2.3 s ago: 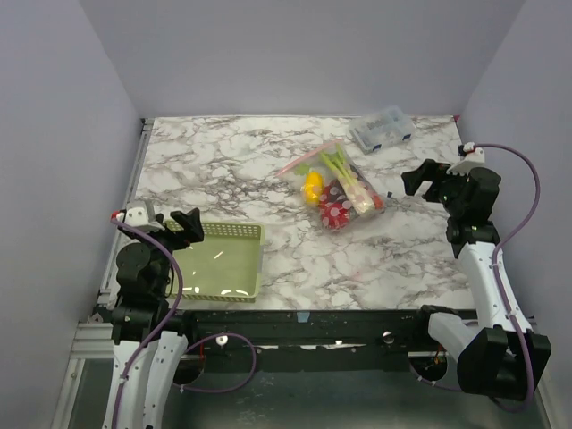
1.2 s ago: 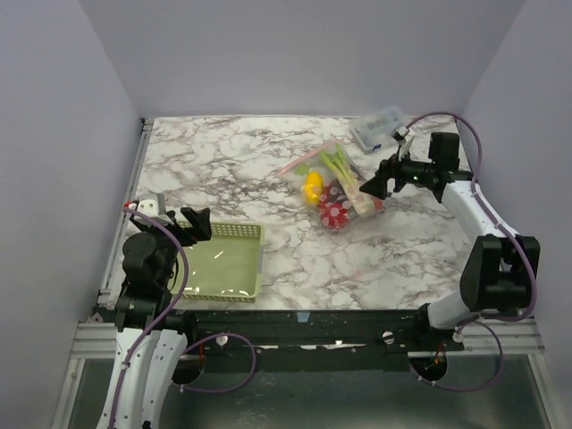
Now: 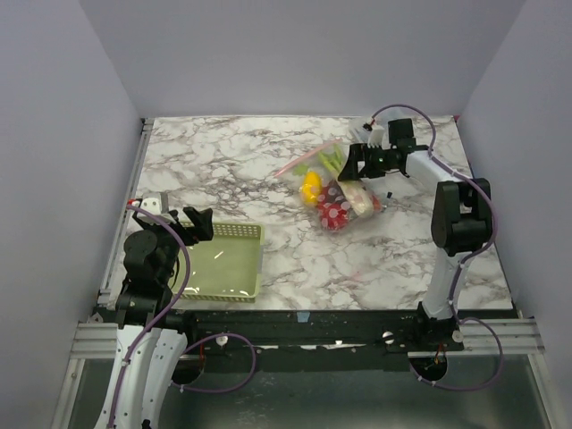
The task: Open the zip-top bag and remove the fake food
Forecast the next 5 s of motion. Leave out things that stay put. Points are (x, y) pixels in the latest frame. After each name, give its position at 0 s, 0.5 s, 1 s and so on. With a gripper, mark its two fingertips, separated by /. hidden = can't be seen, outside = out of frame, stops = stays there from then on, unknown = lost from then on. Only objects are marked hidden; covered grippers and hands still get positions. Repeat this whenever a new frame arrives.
clear zip-top bag of fake food: (333, 187) (331, 187) (332, 190) (332, 196) (332, 197) (332, 197) (332, 198) (333, 195) (335, 194) (337, 198) (342, 211)
robot's left gripper: (178, 210)/(210, 208) (179, 210)/(211, 208) (182, 210)/(213, 209) (194, 208)/(224, 213) (198, 208)/(228, 214) (199, 208)/(228, 214) (200, 208)/(229, 214) (202, 209)/(231, 215) (228, 221)/(245, 223) (244, 217)/(260, 225) (261, 189)/(279, 203)
robot's right gripper: (338, 179)/(356, 177) (338, 179)/(350, 178) (342, 181)/(349, 181) (344, 180)/(345, 180) (338, 180)/(348, 178) (326, 165)/(345, 165) (325, 171)/(334, 172) (326, 170)/(328, 170) (331, 164)/(332, 164) (336, 172)/(337, 171) (339, 188)/(340, 186)

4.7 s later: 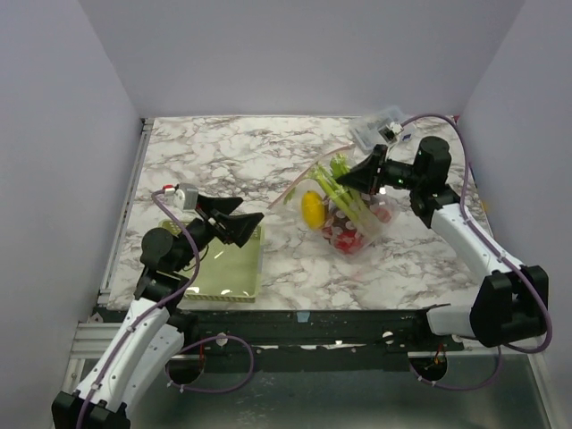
clear zip-top bag of fake food: (339, 201) (344, 220) (347, 226) (347, 227) (347, 229) (346, 235) (344, 241) (342, 247) (331, 246) stops
robot's left gripper: (243, 199)/(262, 212) (280, 182)/(300, 196) (308, 184)/(330, 197) (320, 187)/(327, 190) (324, 192)/(324, 192) (322, 211)/(322, 211) (329, 224)/(329, 224) (329, 223)/(329, 223) (333, 212)/(333, 212) stops
robot's right gripper: (338, 178)/(339, 176) (341, 197)/(341, 195) (344, 203)/(344, 200) (344, 205)/(345, 203) (345, 208)/(345, 205) (352, 229)/(355, 201) (357, 225)/(357, 192) (355, 219)/(352, 190) (355, 212)/(349, 185) (353, 209)/(350, 198) (352, 202)/(352, 201)

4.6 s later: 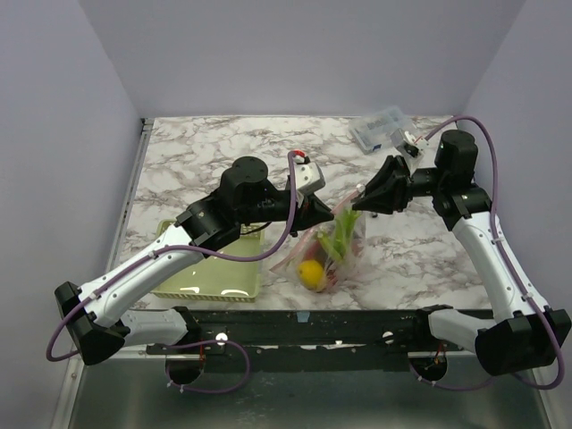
robot's left gripper: (334, 215)/(334, 215) (335, 215)/(335, 216) (329, 184)/(344, 213) (356, 174)/(373, 190) (366, 188)/(371, 194) (367, 192)/(370, 195) (368, 194)/(369, 195) stops
robot's right gripper: (352, 206)/(350, 200) (352, 201)/(352, 201) (355, 204)/(355, 203) (357, 205)/(357, 204) (357, 205)/(357, 205) (357, 205)/(357, 205) (357, 205)/(357, 204) (358, 205)/(358, 204) (359, 205)/(359, 204) (359, 209)/(359, 206) (354, 221)/(351, 204)

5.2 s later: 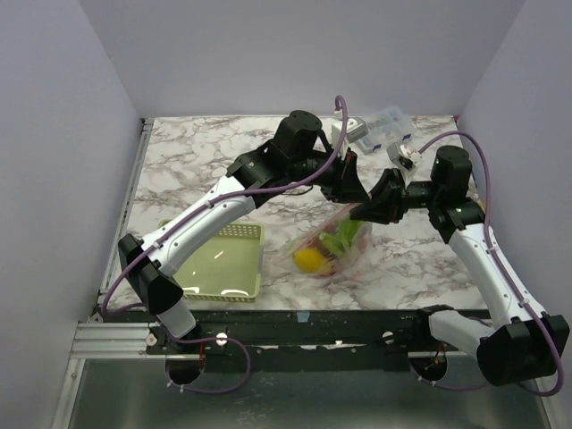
robot's left gripper: (368, 196)/(369, 197) (367, 196)/(367, 197) (361, 196)/(362, 197) (359, 198)/(360, 199) (364, 195)/(364, 196) (356, 198)/(356, 199) (354, 197)/(354, 199) (342, 194)/(347, 205) (344, 196)/(350, 214) (351, 209)/(351, 209) (355, 211)/(355, 211)

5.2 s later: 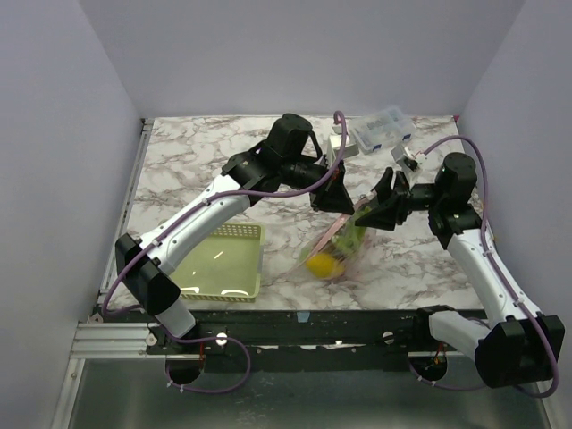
robot's left gripper: (355, 210)/(355, 210) (354, 206)/(355, 210) (361, 175)/(374, 199) (368, 182)/(377, 193) (373, 192)/(375, 194) (368, 192)/(369, 193) (362, 193)/(364, 197) (363, 191)/(367, 199) (369, 195)/(373, 203) (368, 192)/(372, 198) (366, 196)/(366, 196)

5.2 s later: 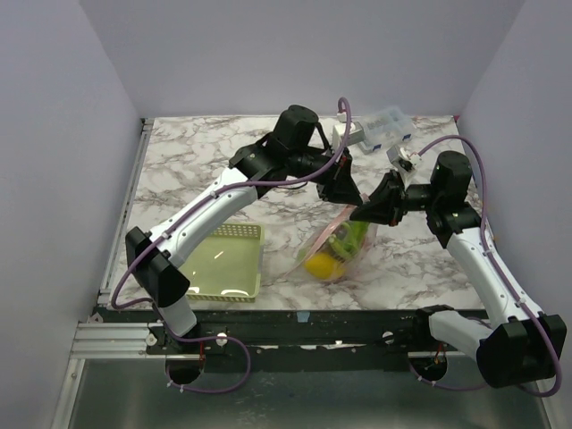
clear zip-top bag of fake food: (336, 244) (333, 245) (330, 243) (330, 243) (330, 243) (327, 242) (324, 242) (323, 243) (323, 243) (329, 240) (334, 238)
robot's left gripper: (360, 199)/(361, 200) (356, 200)/(357, 201) (353, 195)/(354, 196) (353, 195)/(354, 196) (351, 196)/(352, 196) (340, 198)/(341, 199) (342, 196)/(342, 197) (342, 196)/(342, 196) (338, 193)/(339, 193) stops
robot's right gripper: (350, 214)/(350, 214) (352, 216)/(350, 211) (355, 209)/(353, 199) (351, 202)/(351, 201) (351, 199)/(351, 199) (351, 200)/(354, 183) (341, 215)/(339, 180) (326, 213)/(324, 198) (330, 204)/(330, 203) (332, 203)/(332, 202) (335, 201)/(335, 201)

